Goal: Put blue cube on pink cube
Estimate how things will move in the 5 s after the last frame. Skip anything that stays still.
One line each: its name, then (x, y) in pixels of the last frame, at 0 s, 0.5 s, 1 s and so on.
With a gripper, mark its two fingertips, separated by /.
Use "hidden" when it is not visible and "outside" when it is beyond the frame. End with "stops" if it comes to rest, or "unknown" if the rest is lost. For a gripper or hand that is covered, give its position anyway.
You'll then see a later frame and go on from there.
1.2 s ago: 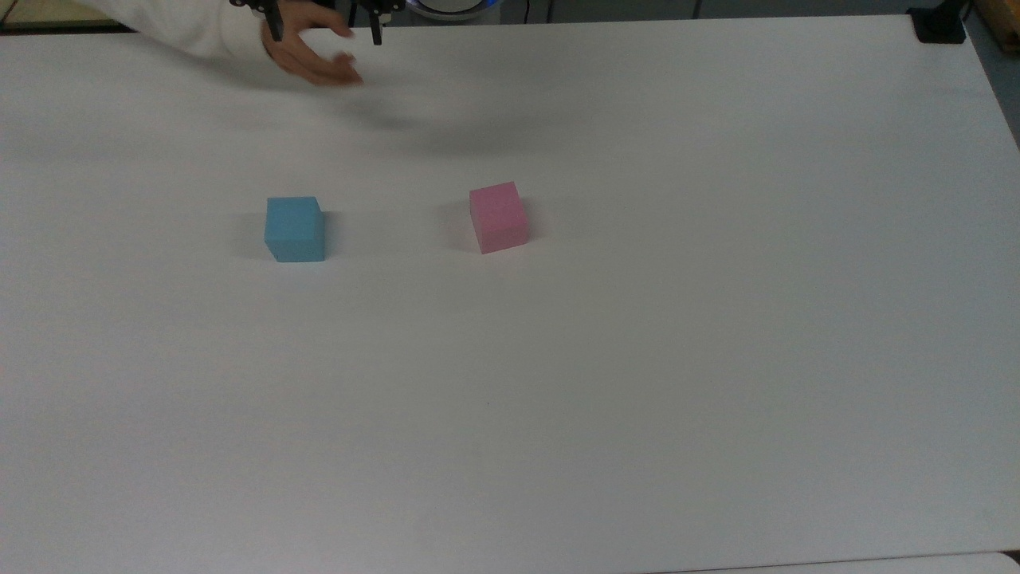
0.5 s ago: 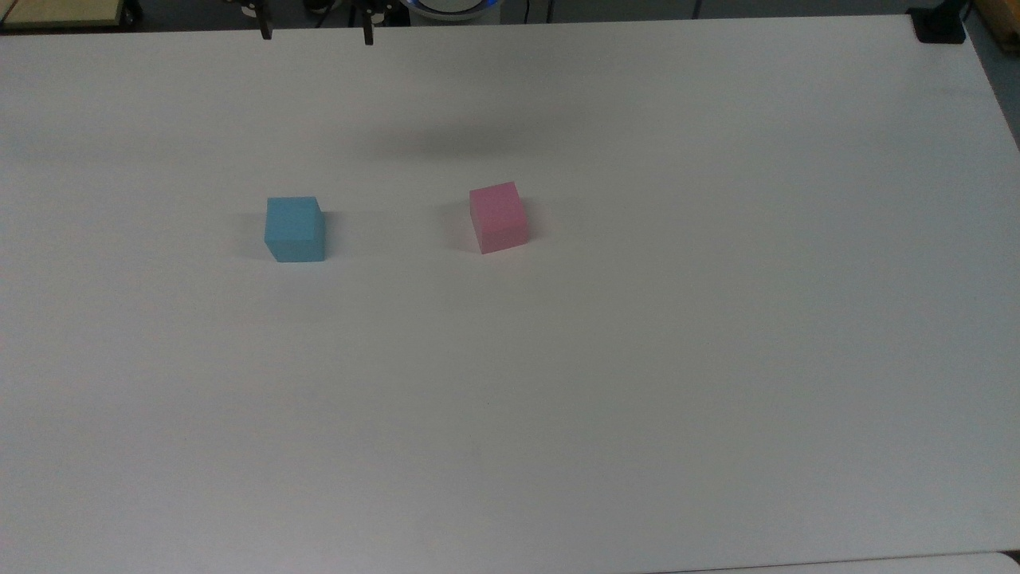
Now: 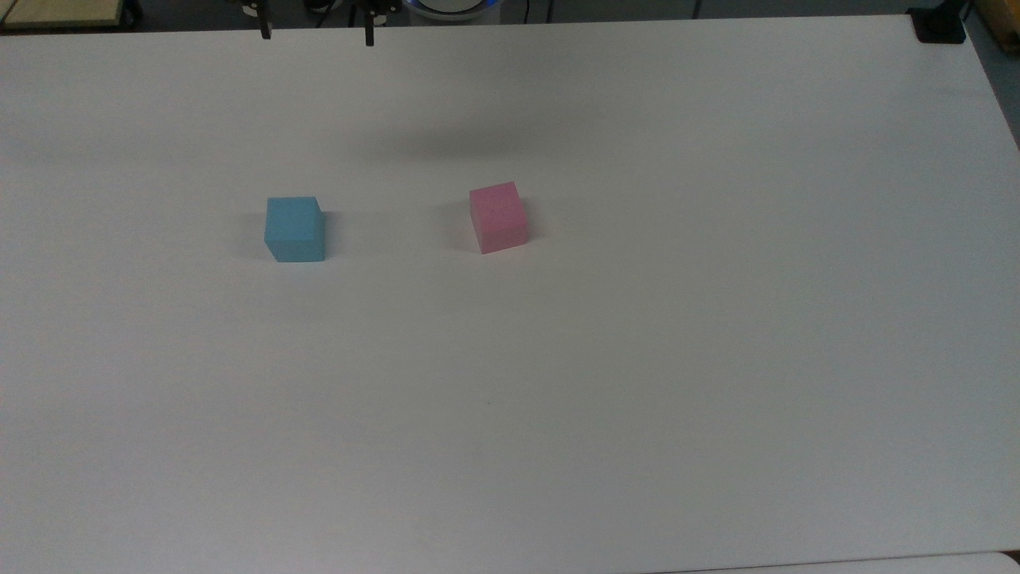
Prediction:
blue cube: (295, 230) (295, 230) (295, 230) (295, 230) (295, 230) (295, 230) (295, 230) (295, 230) (294, 228) (296, 208) (327, 132)
black two-finger gripper: (266, 38)/(370, 45) (274, 37)/(378, 43) (273, 29)/(375, 37) (259, 32)/(362, 38) (245, 47)/(345, 49) (228, 126)/(322, 125) (237, 176)/(321, 176) (247, 207)/(325, 209) (255, 220)/(324, 224) (266, 199)/(321, 205) (293, 126)/(355, 129)

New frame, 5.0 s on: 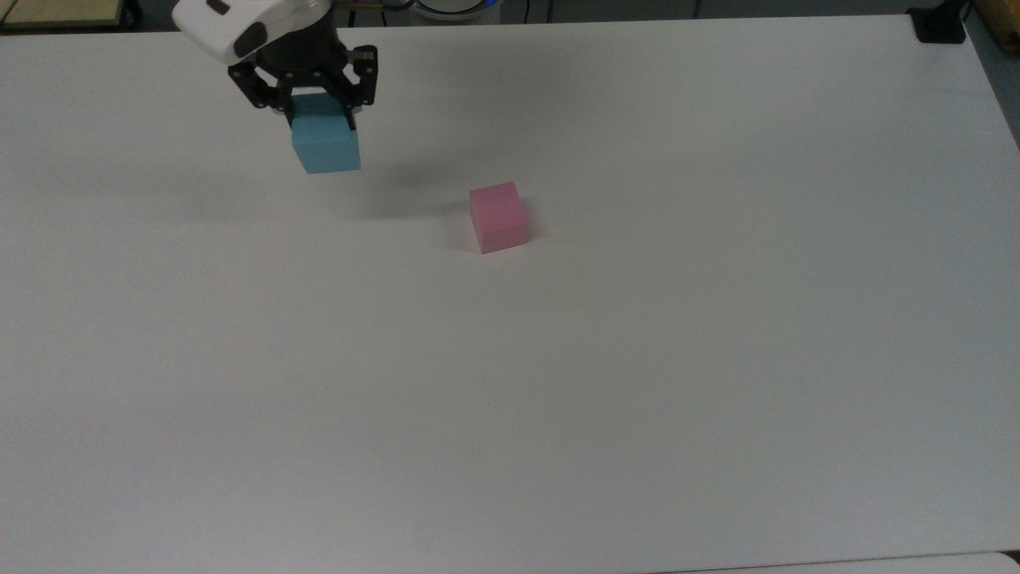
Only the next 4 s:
blue cube: (325, 132) (417, 124) (474, 150) (492, 174) (503, 186) (507, 193) stops
black two-finger gripper: (292, 126)/(354, 129) (384, 124)/(445, 116) (443, 152)/(500, 140) (462, 177)/(517, 164) (474, 190)/(525, 177) (469, 194)/(534, 182) (424, 140)/(508, 139) (351, 47)/(447, 58) outside

